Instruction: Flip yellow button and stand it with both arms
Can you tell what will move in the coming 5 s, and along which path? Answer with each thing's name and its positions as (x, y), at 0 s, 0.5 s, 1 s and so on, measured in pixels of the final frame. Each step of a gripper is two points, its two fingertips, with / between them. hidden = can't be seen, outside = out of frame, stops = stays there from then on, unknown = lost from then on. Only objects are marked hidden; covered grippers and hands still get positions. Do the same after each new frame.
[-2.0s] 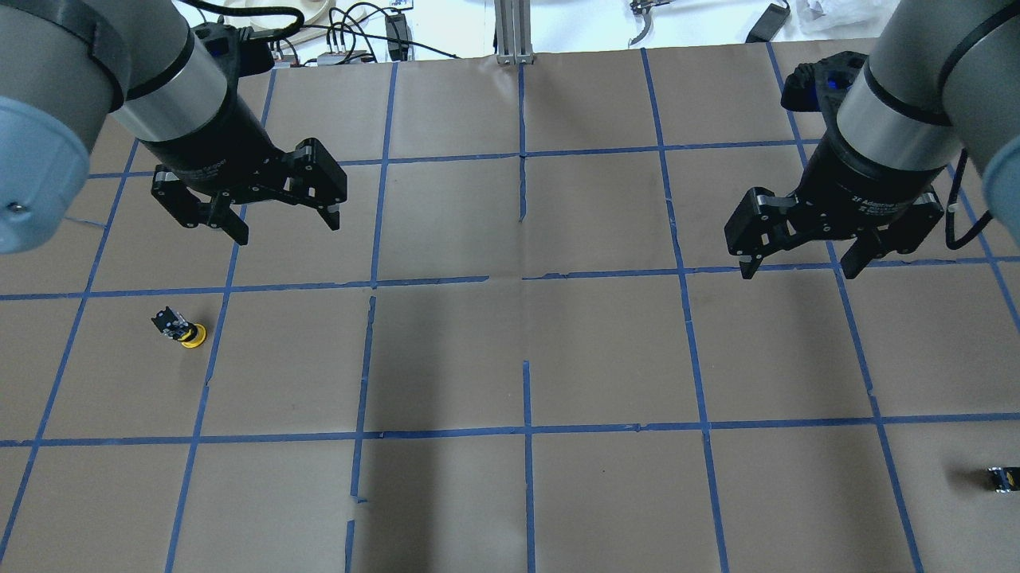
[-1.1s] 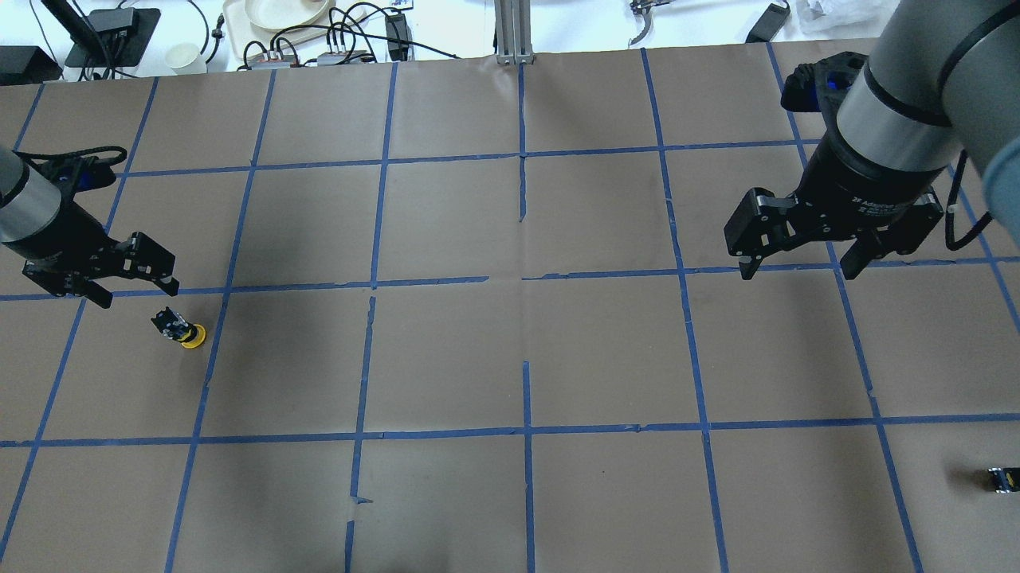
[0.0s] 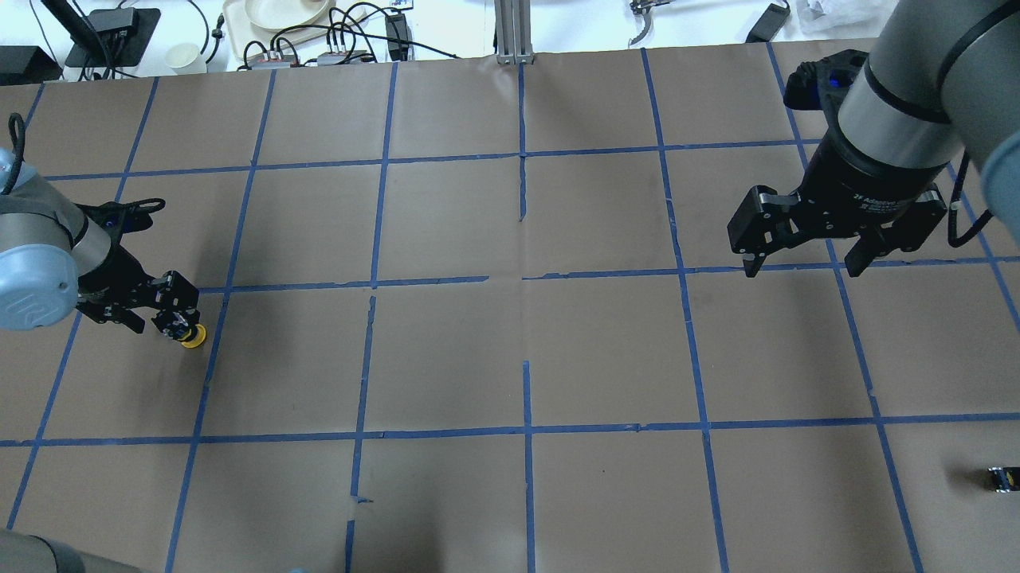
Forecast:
yellow push button: (180, 329) (179, 327) (220, 307) (315, 262) (425, 209) (497, 166) (572, 129) (597, 113) (600, 106) (599, 103) (611, 103)
robot's left gripper: (141, 327)/(195, 319) (154, 325)/(182, 321) (182, 307)/(207, 301) (303, 277)/(316, 262) (418, 220)/(419, 197) (492, 159)/(482, 131) (577, 150)/(563, 121) (595, 135)/(579, 102) (598, 127)/(582, 92) stops
robot's right gripper: (754, 270)/(848, 270) (755, 272)/(849, 271) (758, 264)/(852, 264) (765, 252)/(859, 261) (720, 224)/(804, 255) (675, 135)/(730, 210) (655, 55)/(689, 154) (652, 39)/(683, 142) (624, 29)/(654, 135) (609, 33)/(636, 120) (612, 55)/(627, 101)

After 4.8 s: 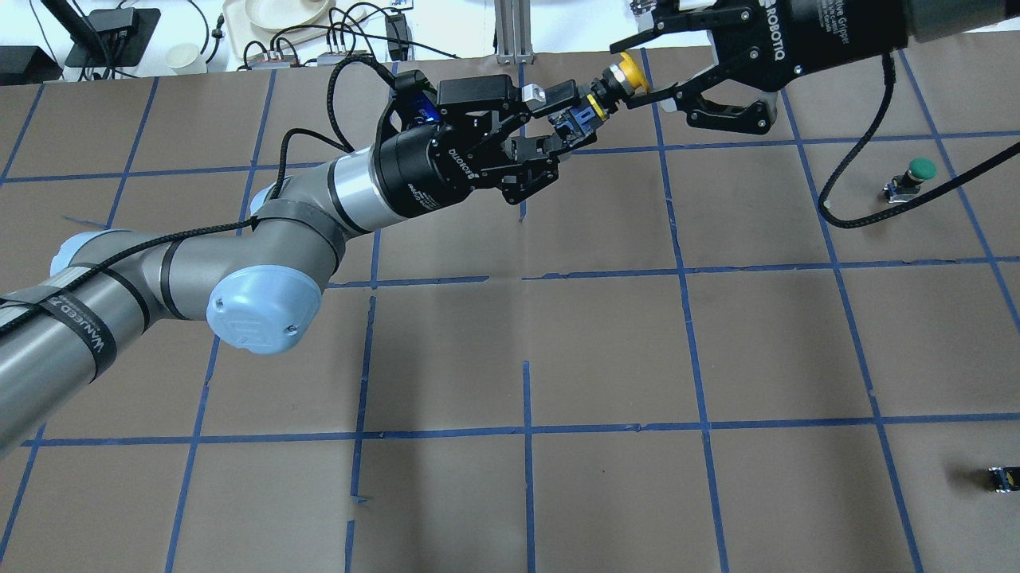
yellow push button: (598, 102) (634, 104) (670, 106) (712, 126) (787, 219) (868, 281) (929, 301) (963, 311) (967, 308) (962, 312) (958, 315)
robot's left gripper: (598, 127)/(582, 91) (598, 136)/(573, 79) (600, 152)/(581, 67) (575, 152)/(607, 77) (473, 202)/(533, 155) (326, 219)/(398, 209) (262, 203)/(341, 202) (258, 199)/(340, 197) stops
robot's right gripper: (611, 50)/(628, 107) (614, 55)/(628, 101) (650, 43)/(665, 87) (718, 78)/(737, 114) (780, 197)/(806, 210) (899, 274)/(919, 267) (952, 297)/(963, 282) (975, 313)/(981, 294) (979, 310)/(984, 291) (974, 315)/(979, 297) (972, 316)/(977, 297)

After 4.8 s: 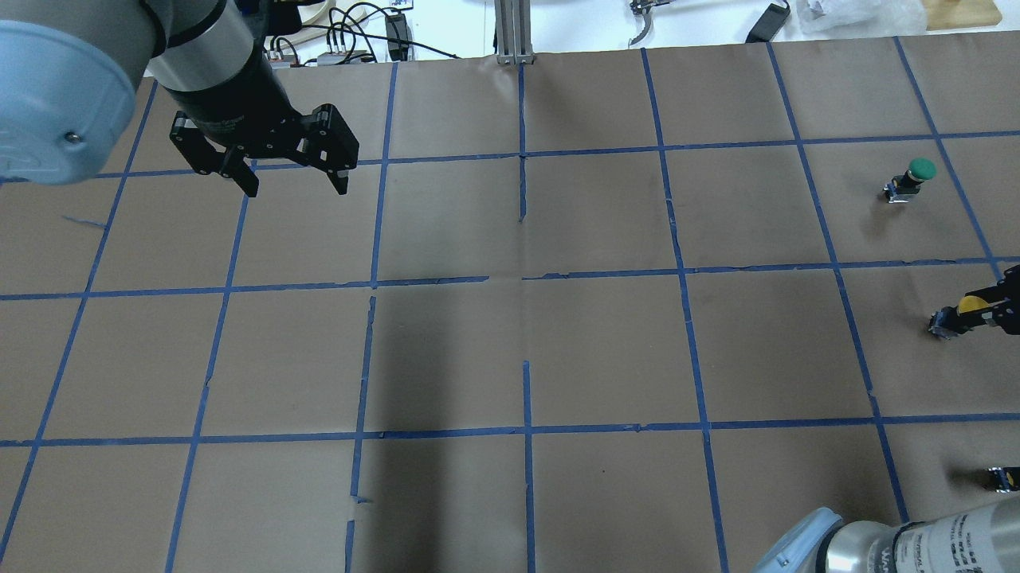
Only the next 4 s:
robot's right gripper: (971, 316)/(975, 299) (987, 317)/(997, 282) (1011, 309)/outside outside (971, 256)/outside (894, 237)/(984, 241) (826, 230)/(923, 248) (761, 243)/(857, 253) (746, 259)/(840, 267)

